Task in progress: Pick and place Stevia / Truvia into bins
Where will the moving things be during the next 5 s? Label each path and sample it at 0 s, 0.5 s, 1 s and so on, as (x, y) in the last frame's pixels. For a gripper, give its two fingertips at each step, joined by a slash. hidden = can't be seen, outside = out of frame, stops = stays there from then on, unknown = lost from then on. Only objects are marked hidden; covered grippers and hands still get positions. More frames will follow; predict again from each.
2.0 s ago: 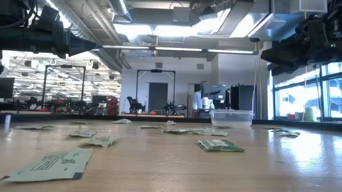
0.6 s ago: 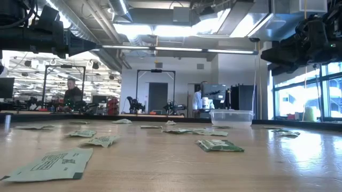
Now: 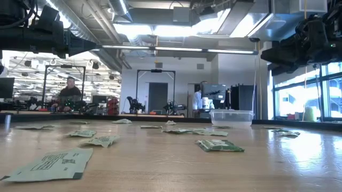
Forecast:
pale green sweetener packet: (273, 127) (273, 127) (273, 127) (273, 127) (273, 127) (273, 127) (273, 127) (273, 127) (273, 123) (248, 110) (233, 104)
robot's right gripper: (261, 54)/(260, 57) (261, 54)/(260, 57) (262, 50)/(260, 54) (261, 54)/(262, 56) (261, 94)/(265, 95) (258, 117)/(262, 117) (261, 127)/(264, 126) (265, 130)/(265, 130) (262, 119)/(262, 119) (230, 86)/(230, 86) (230, 105)/(230, 105)

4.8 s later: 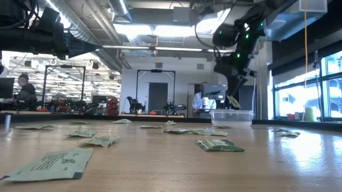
pale green sweetener packet: (233, 101) (232, 108) (231, 115) (230, 122) stops
pale green sweetener packet: (286, 133) (286, 133) (286, 133) (286, 133) (286, 133) (286, 131) (286, 131) (285, 131) (283, 131) (286, 132) (281, 113)
robot's right gripper: (230, 96)/(230, 96) (230, 108)/(231, 108) (223, 91)/(226, 91) (266, 100)/(267, 100) (282, 126)/(283, 126) (289, 134)/(289, 134) (290, 135)/(290, 134) (283, 131)/(284, 131) (286, 132)/(287, 131) (293, 137)/(294, 137) (279, 107)/(279, 107)

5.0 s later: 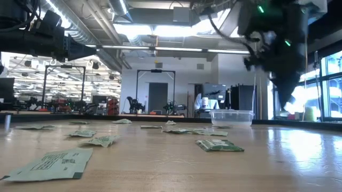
pale green sweetener packet: (281, 113) (249, 100) (229, 101) (229, 118) (229, 121) stops
pale green sweetener packet: (223, 127) (223, 127) (223, 127) (223, 127) (223, 127) (223, 127) (223, 127) (223, 127) (221, 110) (221, 90) (226, 106)
robot's right gripper: (279, 107)/(279, 107) (236, 78)/(236, 78) (235, 104)/(235, 104) (232, 116)/(233, 116) (227, 98)/(231, 98) (216, 98)/(219, 99) (220, 122)/(223, 122) (221, 127)/(223, 127) (222, 106)/(222, 106) (227, 88)/(227, 88) (231, 107)/(231, 107)

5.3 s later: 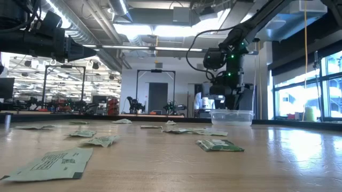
pale green sweetener packet: (194, 130) (194, 130) (194, 130) (194, 130) (195, 129) (199, 123) (213, 99) (227, 96) (233, 102) (234, 115) (235, 121)
robot's right gripper: (231, 111)/(232, 111) (228, 105)/(232, 104) (206, 97)/(205, 97) (203, 118)/(202, 117) (207, 130)/(205, 128) (209, 131)/(209, 131) (220, 86)/(220, 86) (231, 81)/(231, 81) (238, 107)/(238, 107) (240, 110)/(241, 110) (226, 96)/(228, 96)

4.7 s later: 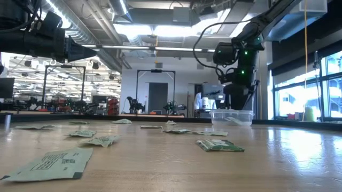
robot's left gripper: (96, 55)/(96, 55) (96, 55)/(96, 55) (96, 55)/(97, 55) (96, 55)/(97, 55) (96, 55)/(97, 55) (98, 55)/(97, 54) (99, 63)/(98, 62) stops
robot's right gripper: (239, 110)/(241, 109) (218, 90)/(218, 91) (224, 118)/(221, 118) (227, 131)/(225, 131) (231, 132)/(230, 132) (233, 133)/(232, 133) (230, 133)/(230, 132) (232, 133)/(228, 131) (227, 129)/(222, 127) (228, 129)/(227, 128) (226, 128)/(226, 127)

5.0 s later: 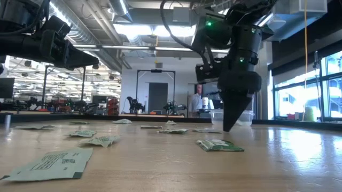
pale green sweetener packet: (207, 131) (206, 124) (204, 117) (203, 110) (213, 111) (223, 113) (231, 114) (233, 116) (235, 118) stops
robot's left gripper: (99, 63)/(98, 62) (99, 63)/(98, 62) (99, 63)/(98, 62) (99, 63)/(98, 62) (98, 65)/(98, 64) (98, 66)/(97, 65) (98, 64)/(98, 63) (110, 68)/(110, 67) (159, 76)/(159, 75) (176, 105)/(178, 105) (171, 114)/(173, 115)
robot's right gripper: (226, 128)/(226, 127) (216, 129)/(217, 128) (219, 131)/(219, 130) (215, 106)/(215, 106) (221, 88)/(221, 88) (228, 106)/(228, 106) (229, 108)/(232, 107) (222, 67)/(226, 70) (224, 66)/(227, 69) (226, 69)/(229, 72) (227, 70)/(230, 73)

